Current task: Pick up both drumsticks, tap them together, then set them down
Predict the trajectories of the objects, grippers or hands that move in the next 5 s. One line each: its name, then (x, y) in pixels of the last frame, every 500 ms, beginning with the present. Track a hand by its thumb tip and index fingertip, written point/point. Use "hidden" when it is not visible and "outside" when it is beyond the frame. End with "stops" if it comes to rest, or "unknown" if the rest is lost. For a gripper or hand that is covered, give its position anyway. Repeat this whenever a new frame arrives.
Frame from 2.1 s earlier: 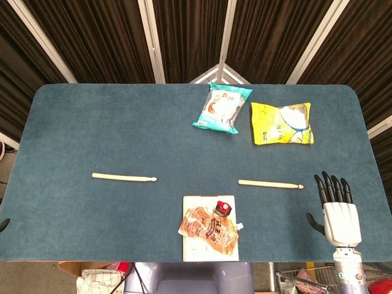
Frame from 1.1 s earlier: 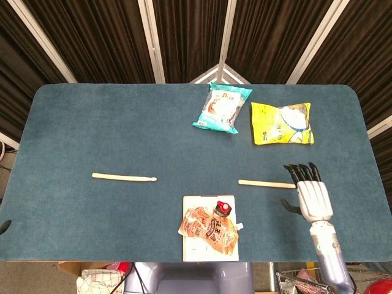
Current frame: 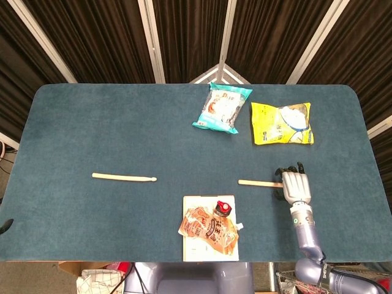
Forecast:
wooden drumstick: (271, 184) (271, 185) (271, 186) (271, 187) (270, 186) (271, 186) (270, 187) (269, 185) (266, 172) (267, 154) (264, 142)
left robot hand: (12, 219)/(0, 181) (13, 219)/(0, 181) (13, 219)/(0, 180) (13, 219)/(0, 180) (13, 219)/(0, 180) (14, 219)/(0, 180) (14, 219)/(0, 180) (13, 218)/(0, 179) (17, 211)/(3, 168) (37, 192)/(32, 152) (66, 179)/(69, 149)
right robot hand: (275, 190)/(276, 173) (273, 190)/(274, 178) (271, 190)/(272, 182) (270, 190)/(271, 182) (270, 189)/(271, 181) (270, 189)/(270, 181) (269, 190)/(270, 182) (268, 188)/(268, 180) (261, 175)/(262, 166) (255, 152)/(257, 142) (252, 141)/(253, 130)

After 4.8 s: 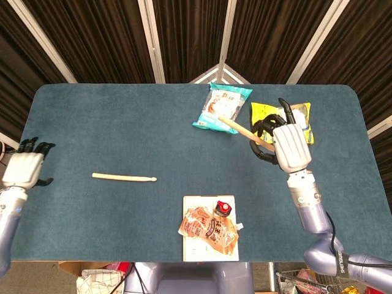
wooden drumstick: (263, 143) (265, 141) (273, 141) (280, 141) (283, 141) (282, 141) (282, 142) (284, 142) (284, 142) (282, 142) (275, 140)
wooden drumstick: (124, 178) (124, 178) (124, 178) (124, 178) (124, 179) (122, 179) (119, 178) (116, 176) (113, 175) (111, 168) (111, 159)
left robot hand: (52, 179)/(55, 145) (88, 178)/(91, 154) (105, 181)/(108, 162) (113, 182)/(115, 168) (114, 181)/(115, 172) (112, 181)/(113, 174) (108, 181)/(110, 173) (105, 180)/(107, 172) (102, 178)/(104, 170) (101, 172)/(102, 164) (104, 162)/(103, 155)
right robot hand: (251, 142)/(253, 131) (252, 139)/(254, 129) (262, 139)/(264, 129) (268, 139)/(271, 129) (271, 138)/(273, 129) (270, 139)/(272, 130) (271, 140)/(274, 130) (273, 140)/(275, 130) (273, 140)/(275, 130) (270, 141)/(272, 131) (264, 138)/(267, 128)

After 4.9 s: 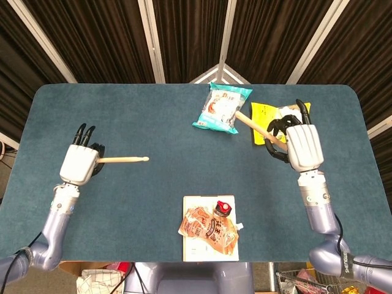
wooden drumstick: (277, 142) (265, 130) (237, 120) (225, 126) (220, 131) (218, 133) (217, 135) (216, 136) (218, 136) (227, 134) (242, 140)
wooden drumstick: (110, 160) (112, 155) (130, 150) (150, 154) (159, 148) (169, 148) (172, 148) (171, 147) (164, 146) (157, 146) (113, 147)
left robot hand: (103, 163)/(102, 156) (111, 159)/(107, 152) (133, 153)/(127, 148) (152, 157)/(147, 152) (160, 152)/(154, 147) (169, 152)/(163, 147) (172, 152)/(166, 146) (171, 151)/(165, 145) (166, 149)/(160, 144) (156, 149)/(150, 144) (107, 151)/(104, 144)
right robot hand: (266, 140)/(269, 130) (256, 130)/(258, 121) (230, 123)/(232, 113) (220, 129)/(219, 119) (214, 134)/(213, 125) (212, 136)/(211, 127) (210, 138)/(209, 128) (209, 140)/(208, 130) (212, 139)/(210, 130) (220, 136)/(220, 127) (237, 143)/(237, 134)

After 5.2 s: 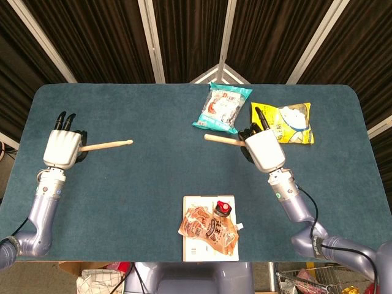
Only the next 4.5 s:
wooden drumstick: (245, 144) (233, 162) (225, 164) (227, 158) (224, 156) (223, 153) stops
wooden drumstick: (94, 147) (96, 156) (107, 158) stops
left robot hand: (86, 151)/(84, 145) (86, 159)/(87, 151) (95, 162)/(97, 154) (94, 159)/(97, 146) (88, 169)/(91, 136) (46, 204)/(42, 159) (11, 235)/(8, 188) (24, 234)/(24, 188) (32, 231)/(26, 186) (22, 228)/(10, 184)
right robot hand: (242, 148)/(241, 139) (233, 166)/(228, 154) (224, 167)/(219, 154) (229, 161)/(224, 145) (240, 156)/(238, 135) (275, 157)/(279, 121) (311, 179)/(319, 141) (320, 206)/(328, 168) (320, 214)/(326, 176) (320, 217)/(324, 178)

